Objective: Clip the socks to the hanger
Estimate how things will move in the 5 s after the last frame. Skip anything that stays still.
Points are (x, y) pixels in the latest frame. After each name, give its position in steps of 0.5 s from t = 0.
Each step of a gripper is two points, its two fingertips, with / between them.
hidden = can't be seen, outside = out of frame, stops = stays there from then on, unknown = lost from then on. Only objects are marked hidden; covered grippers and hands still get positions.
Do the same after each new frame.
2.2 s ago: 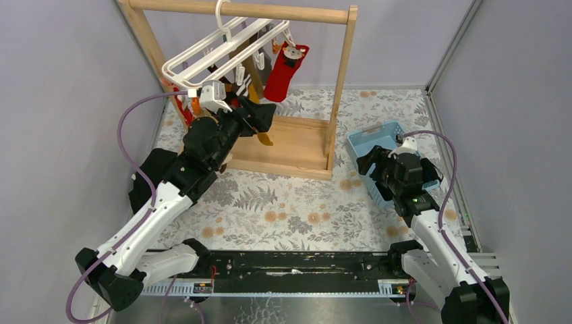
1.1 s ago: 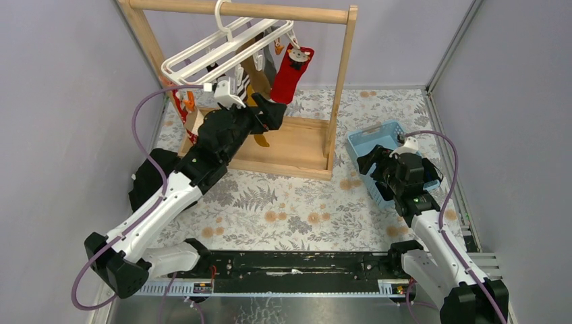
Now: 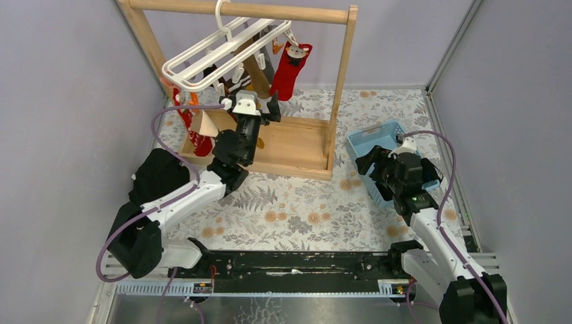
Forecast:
white plastic clip hanger: (227, 51) (225, 49) (225, 47) (228, 47) (233, 48) (239, 48) (242, 48) stops
robot's left gripper: (246, 87)/(276, 91) (245, 65)/(275, 70) (254, 55)/(276, 61) (261, 56)/(266, 58) (262, 58)/(264, 58) (269, 57)/(271, 57) (271, 63)/(272, 63) (271, 65)/(272, 65) (270, 63)/(271, 63) (259, 70)/(276, 71) (254, 74)/(270, 76)
robot's right gripper: (357, 159)/(375, 164) (354, 160)/(371, 165) (354, 159)/(371, 164) (353, 160)/(369, 164) (333, 137)/(347, 135) (293, 108)/(301, 102) (279, 79)/(283, 70) (270, 79)/(273, 72) (270, 75)/(270, 75) (271, 75)/(271, 75) (276, 73)/(276, 73)

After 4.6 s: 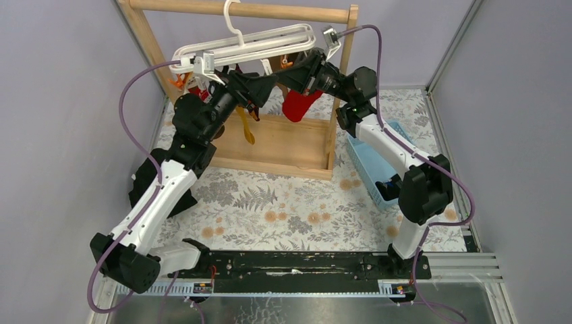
white plastic clip hanger: (243, 47) (246, 47) (248, 47) (249, 46) (254, 44) (256, 43) (255, 43) (254, 44) (253, 45) (250, 46) (248, 47)
robot's left gripper: (258, 73)/(276, 74) (252, 72)/(268, 74) (258, 69)/(268, 73) (263, 66)/(271, 69) (268, 61)/(276, 65) (274, 61)/(280, 64) (274, 61)/(279, 63) (272, 60)/(277, 62) (273, 61)/(276, 62) (271, 60)/(274, 61) (270, 65)/(272, 65)
robot's right gripper: (272, 75)/(272, 75) (277, 73)/(277, 73) (278, 75)/(278, 75) (278, 75)/(278, 75) (279, 75)/(279, 75) (279, 75)/(279, 75) (280, 77)/(280, 77) (280, 77)/(280, 77) (280, 79)/(280, 79) (284, 99)/(284, 96) (309, 116)/(316, 113)

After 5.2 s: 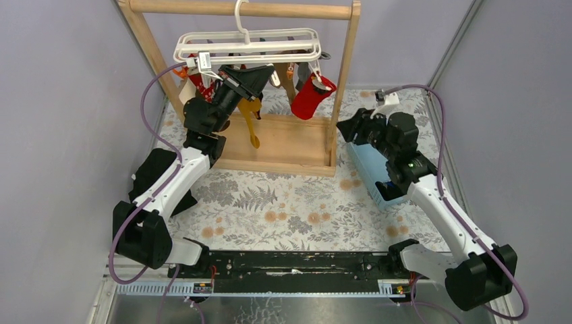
black sock with blue markings: (396, 186) (396, 186) (396, 189) (397, 188) (396, 182) (387, 160) (380, 135) (370, 133) (364, 160) (374, 160) (382, 169)
robot's right gripper: (337, 123)/(348, 122) (383, 152)/(405, 162) (395, 170)/(414, 185) (402, 164)/(415, 180) (409, 172)/(409, 172) (400, 139)/(400, 139) (389, 128)/(389, 128) (389, 114)/(389, 114) (382, 143)/(382, 143) (394, 143)/(394, 144) (384, 133)/(401, 145)

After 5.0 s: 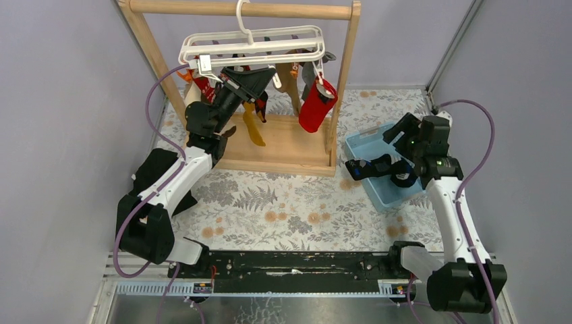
black sock with blue markings: (382, 169) (382, 169) (382, 169) (382, 169) (382, 169) (382, 169) (380, 168) (380, 169) (367, 174) (358, 173) (327, 174)
robot's right gripper: (385, 133)/(401, 145) (354, 163)/(364, 176) (360, 170)/(364, 186) (357, 169)/(360, 186) (353, 165)/(356, 182) (351, 161)/(354, 175) (351, 163)/(351, 169) (355, 165)/(355, 165) (345, 170)/(345, 170) (338, 168)/(338, 168) (331, 144)/(331, 144)

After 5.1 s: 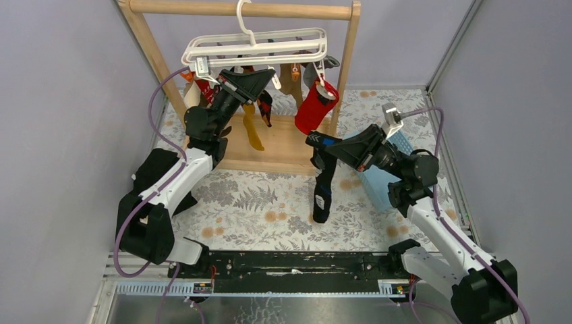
black sock with blue markings: (323, 175) (303, 156) (286, 153) (298, 135) stops
robot's right gripper: (326, 145)/(326, 145) (287, 137)/(287, 137) (278, 127)/(278, 127) (291, 110)/(291, 110) stops

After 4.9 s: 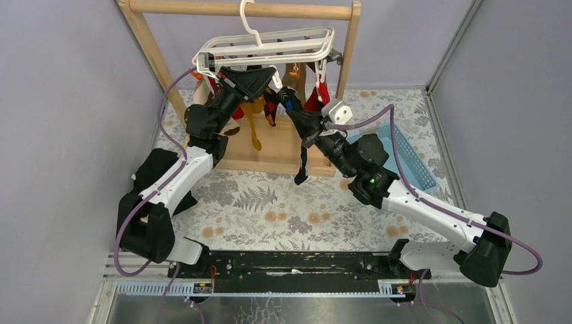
black sock with blue markings: (296, 132) (299, 131) (299, 131) (299, 128) (297, 128) (293, 127) (292, 125) (292, 125) (294, 126) (280, 117) (273, 109)
white plastic clip hanger: (264, 47) (264, 47) (264, 47) (264, 47) (264, 47) (264, 47) (265, 47) (265, 47) (256, 47) (251, 45) (249, 45)
robot's left gripper: (275, 68)/(274, 67) (275, 68)/(274, 67) (275, 68)/(274, 67) (275, 68)/(274, 67) (275, 68)/(274, 67) (275, 68)/(273, 67) (275, 68)/(273, 67) (276, 69)/(273, 67) (281, 74)/(276, 71) (267, 84)/(272, 76) (251, 119)/(268, 109)
robot's right gripper: (288, 108)/(288, 108) (291, 106)/(291, 106) (291, 107)/(291, 107) (291, 104)/(291, 104) (287, 103)/(287, 103) (284, 100)/(284, 100) (280, 97)/(280, 97) (280, 97)/(280, 97) (272, 104)/(285, 93) (274, 118)/(298, 100) (307, 133)/(333, 119)

